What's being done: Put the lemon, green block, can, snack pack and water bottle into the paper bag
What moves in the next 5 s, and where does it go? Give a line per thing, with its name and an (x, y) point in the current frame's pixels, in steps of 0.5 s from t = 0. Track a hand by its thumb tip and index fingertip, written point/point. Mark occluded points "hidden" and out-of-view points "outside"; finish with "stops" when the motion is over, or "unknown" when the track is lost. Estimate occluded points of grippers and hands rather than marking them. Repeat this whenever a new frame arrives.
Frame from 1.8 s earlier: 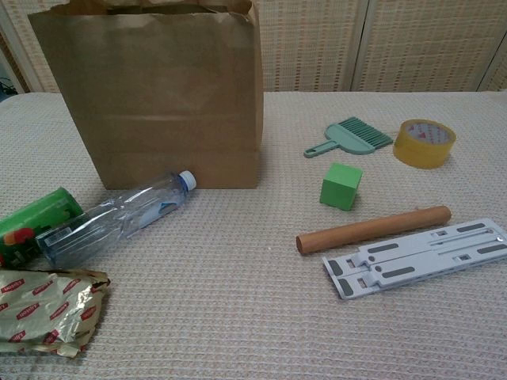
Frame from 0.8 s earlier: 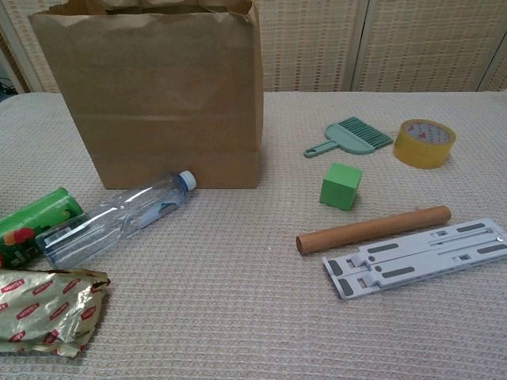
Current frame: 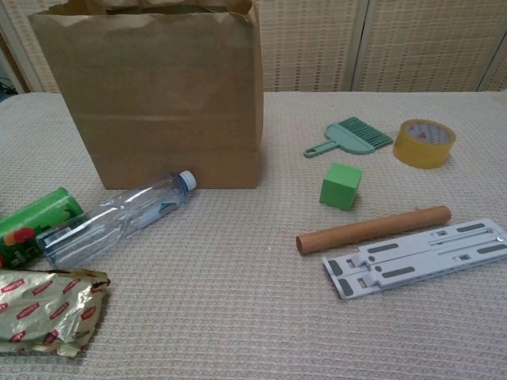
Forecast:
left robot hand: outside outside outside outside outside outside (109, 16)/(128, 6) outside outside outside (0, 265)/(26, 247)

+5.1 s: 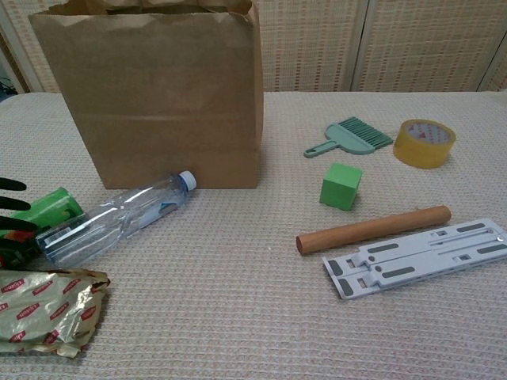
green can: (33, 226) (33, 226) (20, 220) (9, 194) (2, 95) hidden hidden (125, 3) (82, 4) (86, 7) (124, 19)
left robot hand: (0, 265)/(26, 247) (0, 264)/(16, 253) (0, 259)/(15, 240) (0, 256)/(4, 249) outside outside outside (111, 0)/(144, 1) (66, 2)/(98, 0) (80, 5)/(103, 0) outside

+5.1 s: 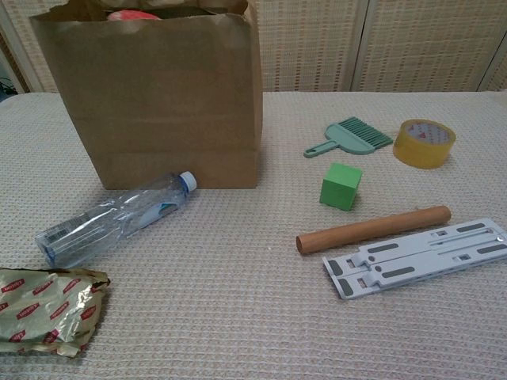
gold foil snack pack: (48, 311) (48, 311) (48, 311) (48, 311) (48, 311) (48, 311) (48, 312) (49, 320) (50, 319) (52, 315) (37, 287)
left robot hand: outside outside outside outside (0, 317)/(25, 271) (0, 329)/(43, 284) (0, 336)/(52, 290) (0, 347)/(67, 299) (5, 348)/(92, 294) (23, 333)/(104, 283) (17, 324)/(81, 289)

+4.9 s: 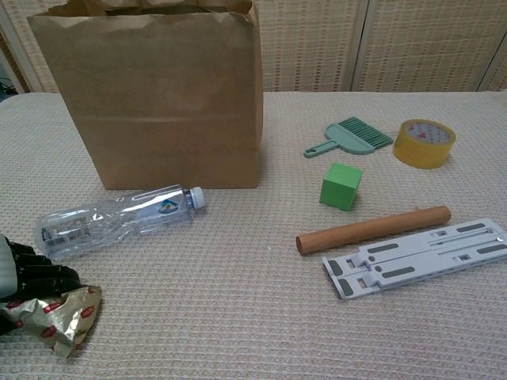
gold foil snack pack: (44, 310) (11, 198) hidden hidden (136, 8) hidden hidden hidden hidden hidden hidden
left robot hand: (17, 324)/(81, 289) outside outside outside (151, 13)/(170, 8) outside outside outside (0, 207)/(6, 146) (43, 237)/(61, 172) (69, 255)/(85, 188)

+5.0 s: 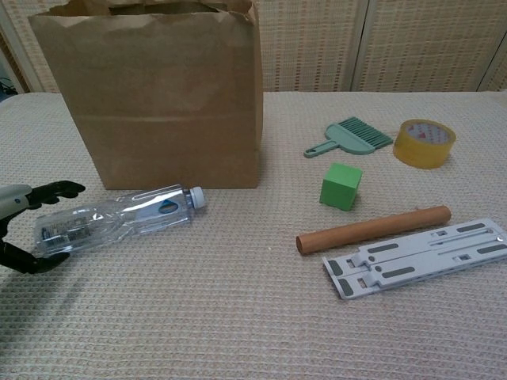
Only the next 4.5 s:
clear plastic water bottle: (116, 220) (116, 220) (116, 220) (62, 182) hidden hidden hidden (147, 9) hidden hidden
left robot hand: (69, 255)/(85, 188) (101, 248)/(115, 184) (113, 252)/(129, 191) (21, 210)/(37, 174) outside outside outside (100, 11)/(117, 0) (87, 2)/(111, 0) outside

